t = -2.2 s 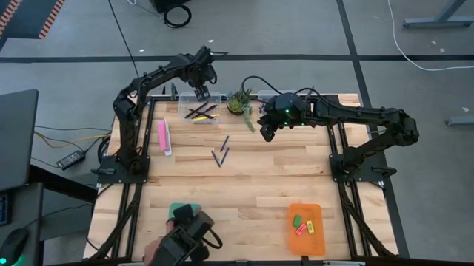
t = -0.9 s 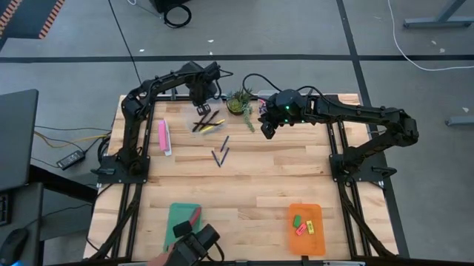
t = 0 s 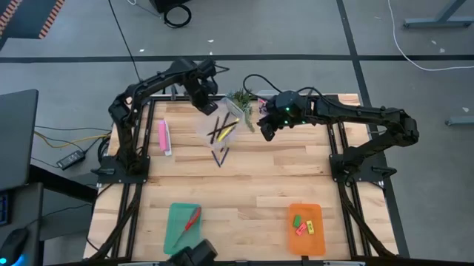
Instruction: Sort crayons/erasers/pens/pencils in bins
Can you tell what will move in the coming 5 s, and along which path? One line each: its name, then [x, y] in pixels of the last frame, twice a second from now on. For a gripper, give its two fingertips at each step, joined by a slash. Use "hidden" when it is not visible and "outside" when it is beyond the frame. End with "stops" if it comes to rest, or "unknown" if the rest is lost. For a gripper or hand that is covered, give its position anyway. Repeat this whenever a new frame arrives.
clear plastic bin: [221, 125] [231, 144] [240, 162] [246, 173] stops
yellow pen: [228, 129] [235, 149] [241, 169] [247, 178] [244, 174] stops
black pen: [215, 130] [224, 149] [234, 168] [241, 177] [238, 173] stops
black pen: [223, 126] [231, 145] [240, 164] [244, 174] [243, 170] stops
black pen: [222, 129] [229, 144] [236, 159] [241, 169] [239, 164] stops
dark purple crayon: [227, 138] [235, 155] [243, 171] [249, 181] [248, 178] [251, 183] stops
robot's left gripper: [207, 114]/[207, 115] [227, 136]/[227, 136] [236, 155]/[236, 155] [239, 158]/[240, 160] [238, 155]/[241, 160] [230, 145]/[233, 151] [205, 125]/[208, 132] [193, 116]/[197, 122] [195, 118]/[199, 123] stops
robot's right gripper: [257, 124]/[259, 121] [260, 148]/[261, 144] [259, 170]/[258, 164] [254, 177]/[253, 170] [254, 177]/[253, 170] [252, 174]/[251, 167] [252, 172]/[249, 167] [256, 180]/[252, 175] stops

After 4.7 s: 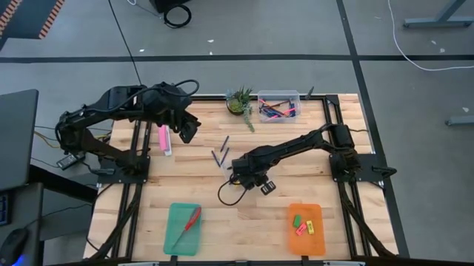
robot's left gripper: [197, 119]/[200, 123] [198, 122]/[201, 126] [198, 122]/[201, 126] [198, 122]/[201, 125] [198, 122]/[201, 125] [198, 122]/[200, 125] [199, 122]/[201, 125] [201, 120]/[205, 125] [221, 139]/[223, 144] [225, 158]/[227, 165] [228, 159]/[229, 163]
robot's right gripper: [256, 182]/[253, 177] [258, 181]/[255, 178] [256, 179]/[255, 178] [250, 175]/[250, 174] [250, 149]/[250, 148] [242, 159]/[241, 156] [255, 188]/[253, 181] [262, 176]/[262, 171] [269, 165]/[269, 158] [264, 167]/[265, 161] [261, 168]/[262, 162]

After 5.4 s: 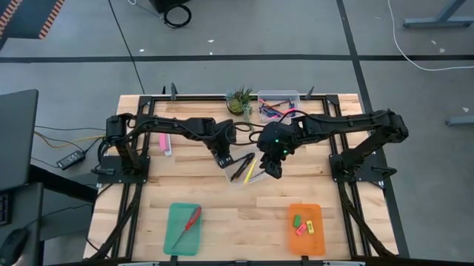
robot's left gripper: [228, 157]/[228, 157] [228, 157]/[228, 157] [225, 156]/[228, 162] [205, 148]/[208, 154] [193, 137]/[197, 141] [193, 137]/[196, 140] [193, 137]/[196, 140] [194, 138]/[196, 141] stops
robot's right gripper: [260, 168]/[261, 162] [256, 167]/[256, 160] [254, 173]/[252, 167] [248, 169]/[246, 162] [250, 174]/[248, 168] [250, 174]/[248, 168] [252, 172]/[251, 165] [248, 174]/[248, 167] [247, 172]/[246, 166] [249, 174]/[247, 168] [251, 174]/[249, 169]

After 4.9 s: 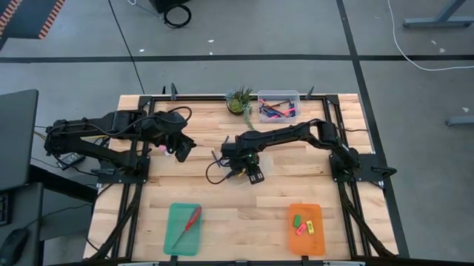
black pen: [237, 169] [237, 166] [237, 162] stops
robot's left gripper: [193, 141]/[196, 145] [193, 141]/[196, 145] [193, 141]/[196, 145] [193, 141]/[196, 145] [193, 141]/[196, 145] [193, 141]/[196, 145] [193, 142]/[196, 145] [193, 142]/[196, 145] [193, 141]/[196, 144] [198, 129]/[201, 131] [199, 124]/[201, 126]
robot's right gripper: [252, 174]/[250, 169] [249, 173]/[247, 167] [250, 170]/[248, 165] [253, 170]/[250, 165] [249, 169]/[247, 164] [248, 168]/[246, 164] [248, 168]/[247, 166] [244, 165]/[244, 164] [250, 135]/[250, 134] [270, 100]/[271, 99] [271, 100]/[275, 96]

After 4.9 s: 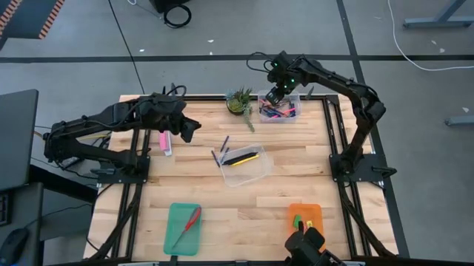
clear plastic bin: [246, 165] [246, 165] [246, 165] [246, 165] [245, 164] [233, 153] [218, 139] [205, 126] [199, 120] stops
yellow pen: [245, 160] [245, 160] [245, 160] [245, 160] [246, 160] [234, 150] [220, 138] [208, 128] [204, 124] stops
black pen: [238, 160] [238, 160] [238, 160] [238, 160] [238, 159] [227, 148] [213, 135] [202, 124] [196, 118] stops
black pen: [243, 158] [243, 158] [243, 158] [243, 158] [244, 158] [232, 148] [218, 136] [206, 125] [201, 120] stops
black pen: [239, 157] [239, 157] [239, 157] [239, 157] [240, 157] [229, 146] [214, 133] [202, 121] [197, 116] stops
robot's left gripper: [199, 123]/[201, 125] [203, 126]/[206, 129] [223, 144]/[226, 151] [228, 148]/[231, 156] [231, 151]/[231, 152] [228, 149]/[228, 149] [209, 132]/[209, 133] [190, 110]/[190, 110] [187, 107]/[188, 108] [183, 100]/[186, 105] [195, 126]/[197, 130]
robot's right gripper: [273, 97]/[276, 94] [267, 129]/[268, 123] [283, 117]/[286, 112] [284, 122]/[288, 117] [282, 124]/[285, 119] [282, 124]/[286, 119] [282, 124]/[286, 119] [282, 124]/[286, 119] [279, 119]/[283, 115] [281, 110]/[285, 107] [280, 108]/[284, 104]

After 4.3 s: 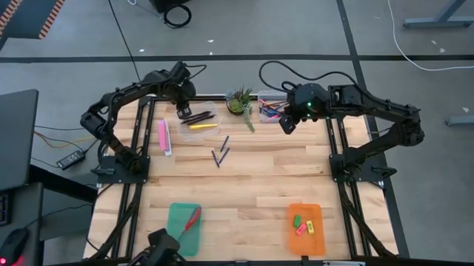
clear plastic bin: [199, 120] [199, 120] [199, 120] [199, 118] [199, 113] [199, 109] stops
yellow pen: [204, 126] [204, 126] [204, 126] [204, 124] [204, 119] [204, 114] stops
black pen: [196, 118] [196, 118] [196, 118] [196, 116] [199, 110] [201, 104] stops
black pen: [201, 120] [201, 120] [201, 120] [201, 118] [203, 112] [204, 108] stops
black pen: [197, 116] [197, 116] [197, 116] [198, 114] [200, 108] [202, 102] stops
robot's left gripper: [186, 103]/[187, 107] [189, 111]/[192, 116] [185, 143]/[186, 145] [187, 137]/[188, 138] [192, 126]/[192, 126] [194, 119]/[195, 119] [193, 120]/[193, 120] [196, 115]/[197, 116] [183, 116]/[185, 117] [171, 123]/[172, 124] [170, 131]/[171, 133]
robot's right gripper: [280, 114]/[284, 110] [281, 108]/[285, 104] [279, 112]/[283, 108] [276, 117]/[280, 113] [274, 115]/[278, 111] [272, 105]/[276, 102] [270, 110]/[274, 107] [265, 117]/[269, 113] [232, 149]/[232, 142] [217, 147]/[216, 141] [223, 160]/[220, 153]

